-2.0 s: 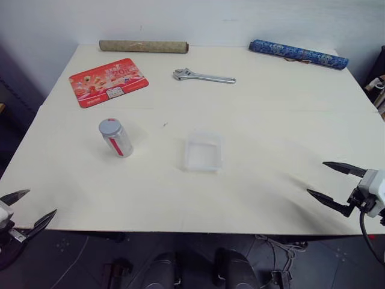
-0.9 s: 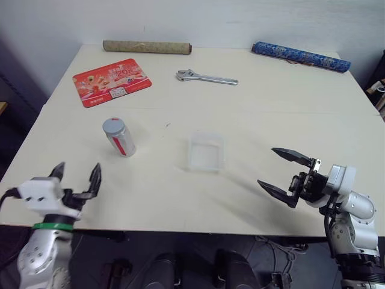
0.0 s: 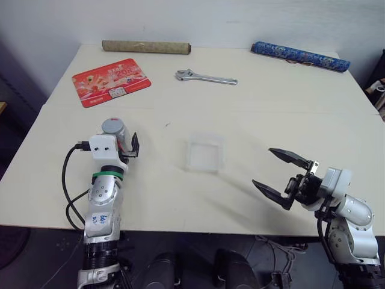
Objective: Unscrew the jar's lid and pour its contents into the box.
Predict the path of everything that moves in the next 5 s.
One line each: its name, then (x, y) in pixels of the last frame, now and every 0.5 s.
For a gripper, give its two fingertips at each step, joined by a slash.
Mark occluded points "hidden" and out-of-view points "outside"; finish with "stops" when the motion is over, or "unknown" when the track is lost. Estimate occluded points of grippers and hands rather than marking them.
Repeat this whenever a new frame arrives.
silver jar with red stripe: (120, 139) (122, 138) (170, 143) (188, 148) (188, 148) (196, 163) (194, 155) (194, 148) (195, 145) (193, 146) (192, 147)
grey round lid with red mark: (114, 126) (117, 125) (167, 127) (188, 131) (188, 131) (195, 151) (194, 141) (195, 132) (196, 127) (194, 129) (193, 130)
left gripper: (107, 132)/(135, 132) (111, 128)/(132, 127) (171, 127)/(186, 148) (191, 131)/(203, 156) (191, 131)/(203, 156) (202, 144)/(210, 176) (200, 137)/(209, 165) (200, 132)/(210, 156) (199, 129)/(211, 151) stops
right gripper: (268, 149)/(251, 179) (270, 148)/(252, 177) (209, 104)/(197, 138) (183, 105)/(170, 139) (179, 116)/(173, 140) (176, 140)/(182, 169) (180, 118)/(181, 156) (182, 109)/(178, 145) (186, 107)/(180, 139) (196, 111)/(189, 142) (186, 106)/(179, 139)

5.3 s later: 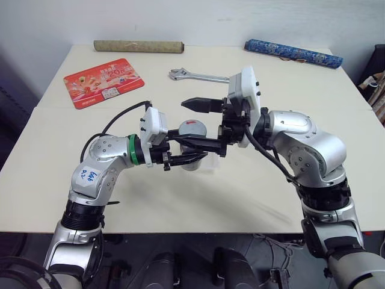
silver jar with red stripe: (192, 148) (192, 148) (192, 148) (192, 148) (190, 149) (175, 140) (162, 123) (166, 108) (184, 97) (196, 96) (180, 108)
grey round lid with red mark: (192, 131) (192, 131) (192, 131) (192, 131) (205, 112) (257, 130) (290, 158) (295, 164) (297, 165) stops
left gripper: (197, 132)/(208, 154) (197, 132)/(208, 154) (197, 132)/(208, 154) (197, 132)/(208, 154) (195, 133)/(207, 155) (179, 125)/(191, 145) (166, 109)/(178, 127) (171, 96)/(181, 117) (189, 95)/(202, 100) (201, 100)/(215, 97) (183, 110)/(197, 110)
right gripper: (180, 104)/(173, 137) (186, 107)/(179, 138) (193, 111)/(188, 142) (187, 113)/(182, 144) (193, 101)/(191, 120) (250, 121)/(243, 132) (294, 140)/(278, 153) (290, 137)/(272, 158) (283, 140)/(266, 163) (281, 144)/(262, 165) (274, 143)/(256, 165)

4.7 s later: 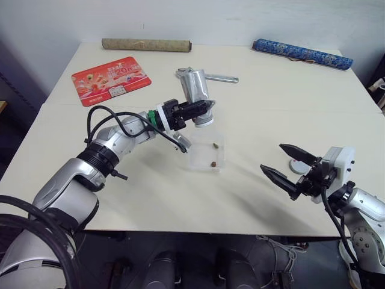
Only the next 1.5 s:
silver jar with red stripe: (197, 98) (162, 115) (116, 133) (70, 151)
small brown pellet: (216, 146) (210, 148) (207, 150) (205, 151)
left gripper: (202, 102)/(215, 102) (162, 115)/(178, 115) (110, 129)/(130, 128) (58, 142)/(81, 141)
right gripper: (279, 144)/(260, 164) (269, 142)/(252, 166) (256, 140)/(242, 168) (243, 137)/(232, 170)

